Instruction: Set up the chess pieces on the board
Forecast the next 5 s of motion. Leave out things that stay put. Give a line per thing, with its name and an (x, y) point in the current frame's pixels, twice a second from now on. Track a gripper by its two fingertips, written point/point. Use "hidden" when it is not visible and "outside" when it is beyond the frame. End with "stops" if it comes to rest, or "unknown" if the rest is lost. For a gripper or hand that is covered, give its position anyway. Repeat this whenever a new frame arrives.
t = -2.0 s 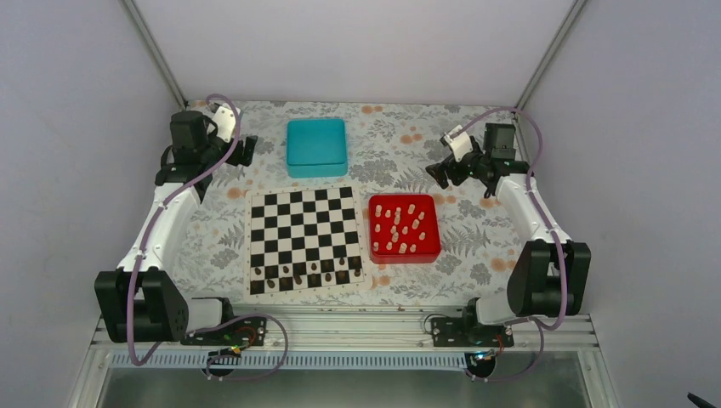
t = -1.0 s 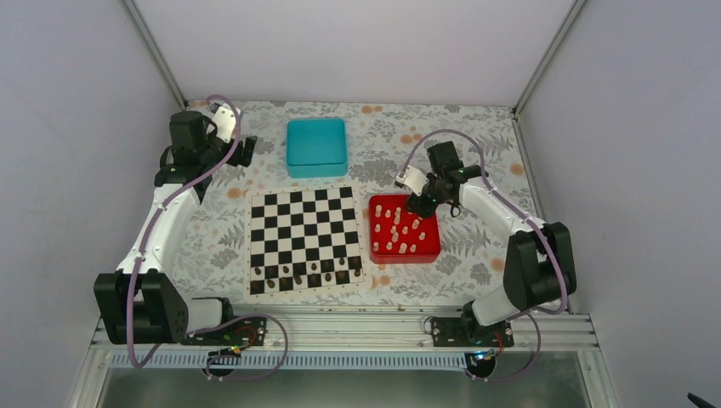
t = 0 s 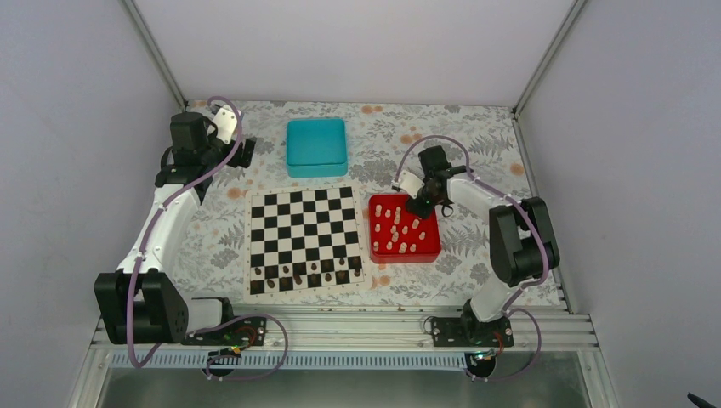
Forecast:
robot's right gripper: (408, 211)/(414, 202) (410, 209)/(412, 205) (392, 171)/(394, 168) (336, 170)/(337, 166) (328, 188)/(329, 185) (333, 189)/(334, 186) (334, 192)/(335, 189) (332, 194)/(336, 182) (397, 189)/(404, 176) (401, 215)/(407, 203) (395, 218)/(400, 209)

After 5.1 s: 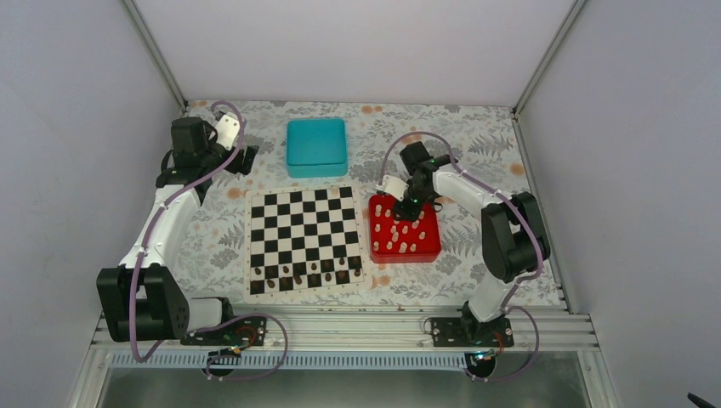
light wooden chess piece: (397, 220) (397, 220) hidden hidden hidden hidden hidden hidden (309, 194) stops
robot's left gripper: (224, 131)/(257, 148) (223, 132)/(256, 148) (223, 132)/(256, 148) (218, 129)/(252, 145) (204, 126)/(241, 141) stops
robot's right gripper: (395, 219)/(399, 210) (395, 219)/(398, 214) (391, 211)/(392, 208) (334, 164)/(335, 161) (310, 187)/(311, 184) (307, 195)/(307, 192) (308, 195)/(308, 192) (307, 201)/(310, 186) (343, 167)/(350, 147) (402, 208)/(410, 193) (389, 216)/(396, 203)

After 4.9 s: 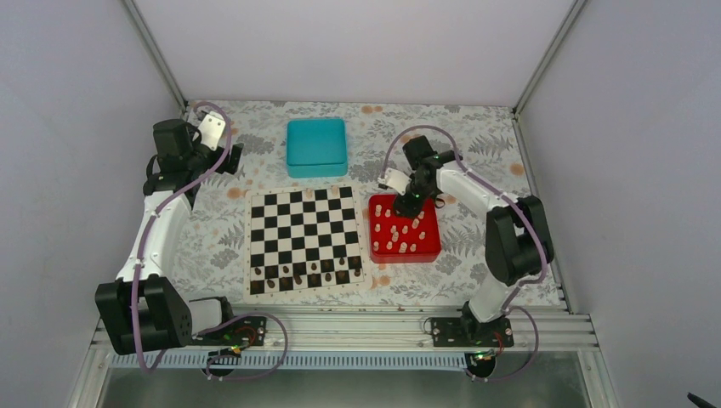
robot's right gripper: (395, 215)/(402, 201) (375, 213)/(381, 200) (376, 213)/(380, 202) (376, 212)/(378, 206) (374, 210)/(380, 196) (320, 185)/(324, 169) (307, 198)/(310, 180) (304, 197)/(308, 181) (307, 193)/(308, 187) (309, 189)/(309, 185) (319, 193)/(320, 190)

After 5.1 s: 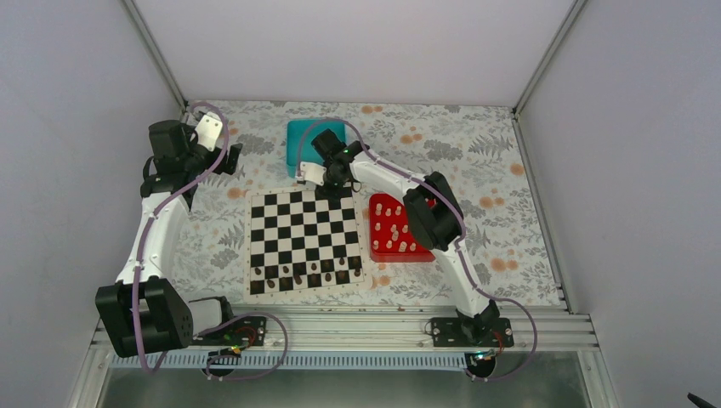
robot's right gripper: (320, 195)/(321, 191) (318, 194)/(319, 191) (315, 191)/(315, 187) (317, 193)/(317, 190) (318, 199)/(321, 186) (322, 184)/(327, 165) (382, 213)/(387, 198) (379, 219)/(384, 205) (379, 229)/(382, 218) (376, 229)/(380, 218) (379, 235)/(383, 223)

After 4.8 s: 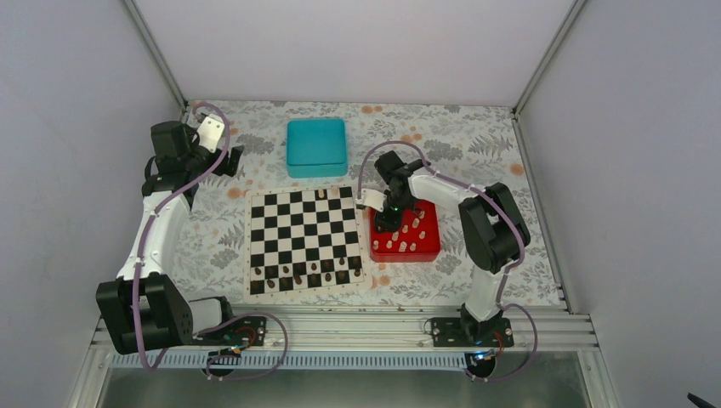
light wooden chess piece: (416, 223) (416, 223) (416, 223) (416, 223) (416, 223) (416, 223) (416, 223) (416, 223) hidden (408, 211) (407, 213)
robot's right gripper: (377, 232)/(380, 221) (381, 233)/(384, 222) (379, 233)/(382, 222) (384, 228)/(389, 217) (407, 214)/(414, 203) (414, 220)/(421, 210) (415, 226)/(420, 218) (417, 222)/(418, 219) (406, 191)/(407, 189) (412, 211)/(413, 209) (408, 213)/(412, 206)

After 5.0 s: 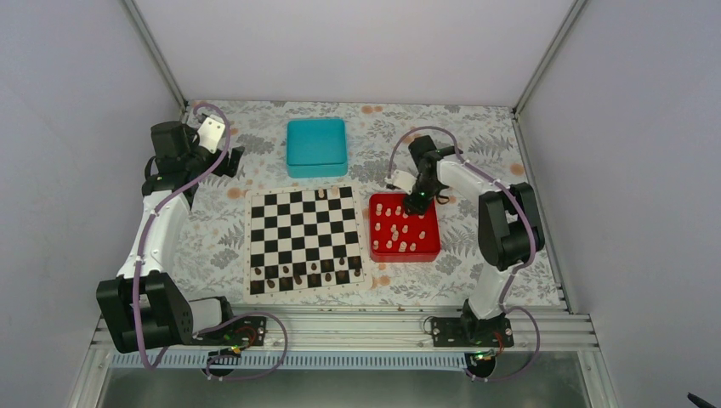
light wooden pawn: (421, 215) hidden hidden (422, 213) hidden hidden hidden hidden hidden (347, 203) (347, 203)
robot's right gripper: (408, 213)/(412, 205) (419, 215)/(425, 205) (420, 216)/(425, 210) (424, 216)/(425, 214) (397, 182)/(399, 179) (356, 188)/(357, 185) (349, 201)/(350, 198) (345, 201)/(346, 198) (345, 204)/(346, 196) (376, 190)/(380, 179) (404, 212)/(409, 202)

